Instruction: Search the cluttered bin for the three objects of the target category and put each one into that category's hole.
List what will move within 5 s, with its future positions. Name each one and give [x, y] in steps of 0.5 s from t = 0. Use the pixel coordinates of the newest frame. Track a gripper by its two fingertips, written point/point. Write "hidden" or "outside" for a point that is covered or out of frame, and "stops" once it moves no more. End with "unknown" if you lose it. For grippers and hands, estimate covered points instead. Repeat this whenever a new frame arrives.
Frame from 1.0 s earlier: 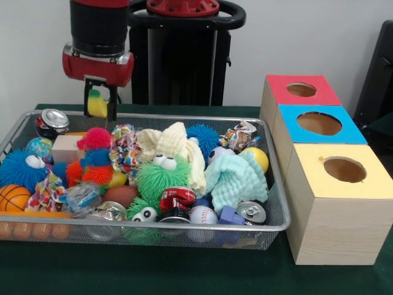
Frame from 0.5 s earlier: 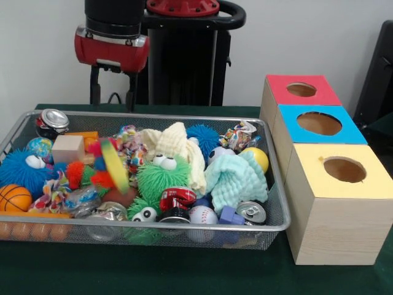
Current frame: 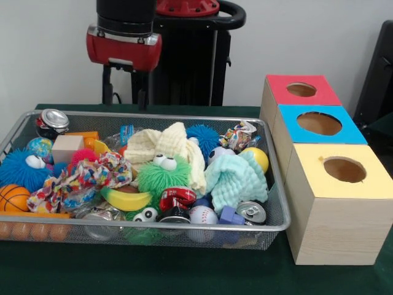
toy banana: [127, 199] [127, 199] [127, 199] [127, 199] [126, 200] [123, 201] stops
pale yellow cloth: [167, 154] [167, 154] [167, 154] [166, 153] [165, 155] [163, 156] [162, 155] [166, 151] [167, 147] [140, 140] [107, 163]
green puffer ball with eyes: [163, 176] [163, 176] [163, 176] [163, 176] [162, 177] [160, 178] [156, 179] [156, 178] [155, 178] [149, 181] [153, 179]
gripper: [135, 109]/[109, 105] [204, 114]/[179, 112] [241, 142]/[218, 139] [205, 156]/[186, 150] [199, 172]/[181, 165] [185, 174]/[185, 174] [185, 167]/[185, 167] [181, 143]/[181, 143] [170, 129]/[170, 129] [126, 126]/[126, 126] [57, 118]/[57, 118]

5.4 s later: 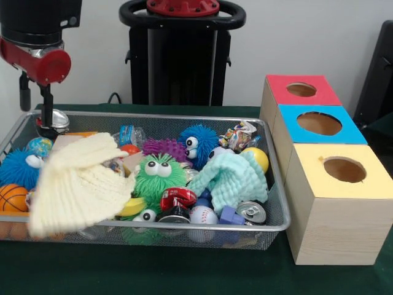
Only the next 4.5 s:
gripper: [39, 121]/[22, 110] [53, 126]/[34, 115] [79, 129]/[58, 119] [112, 142]/[89, 132] [162, 177]/[137, 168] [206, 203]/[179, 193] [232, 221]/[206, 210] [237, 195]/[212, 184] [246, 147]/[222, 137] [224, 174]/[201, 165]

